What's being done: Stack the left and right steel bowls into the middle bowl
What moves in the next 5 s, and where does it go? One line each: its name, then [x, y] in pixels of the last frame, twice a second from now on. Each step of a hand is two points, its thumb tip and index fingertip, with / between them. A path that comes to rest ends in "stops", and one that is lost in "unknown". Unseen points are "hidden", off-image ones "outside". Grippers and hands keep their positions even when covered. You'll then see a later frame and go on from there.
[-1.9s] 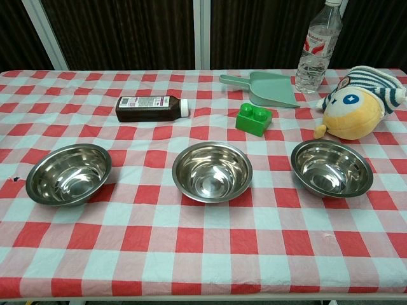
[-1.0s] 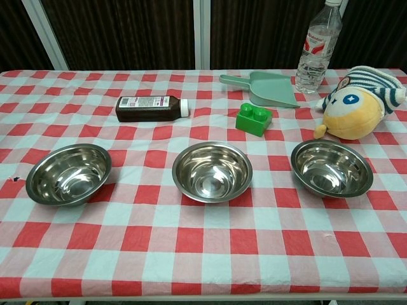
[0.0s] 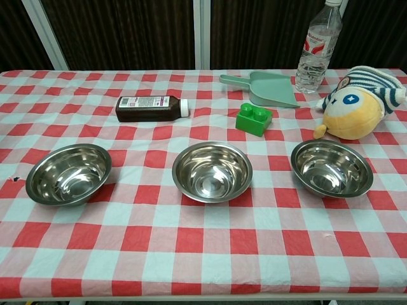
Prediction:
steel bowl: [331, 169] [331, 169] [331, 168] [327, 163] [326, 157] [321, 152] [298, 143] [246, 128] [214, 149] [206, 171] [205, 172]
right robot hand: outside [378, 189]/[336, 150] [362, 200]/[327, 169] [342, 191]/[317, 173] [334, 184]/[321, 173] [334, 166]/[323, 155] [320, 135]/[312, 128] [266, 119]/[258, 112] [239, 146]/[226, 136] [264, 188]/[221, 158] [286, 158]/[228, 113]

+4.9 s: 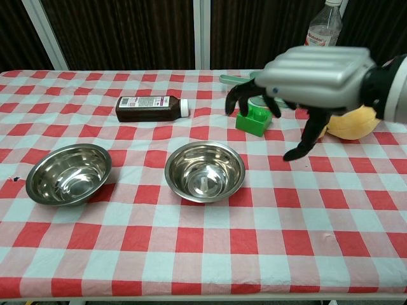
steel bowl: [69, 175] [69, 175] [69, 175] [69, 175] [69, 175] [69, 175] [69, 175] [68, 173] [70, 167] [78, 155] [121, 146]
left robot hand: outside outside [0, 203]/[46, 137] [10, 219]/[62, 151] [23, 223]/[72, 164] [32, 216]/[68, 172] [44, 211]/[67, 181] [54, 206]/[63, 190] [61, 201]/[59, 191] [71, 190]/[64, 181] [108, 180]/[103, 172]

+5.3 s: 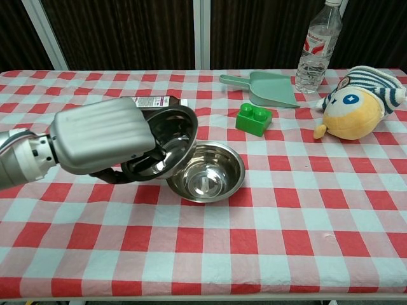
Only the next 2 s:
steel bowl: [160, 144] [200, 149] [206, 156] [208, 163] [208, 169]
left robot hand: [141, 176]/[137, 168] [169, 180]/[170, 173] [175, 181]/[178, 174] [174, 168]/[185, 159] [121, 135]/[138, 123]

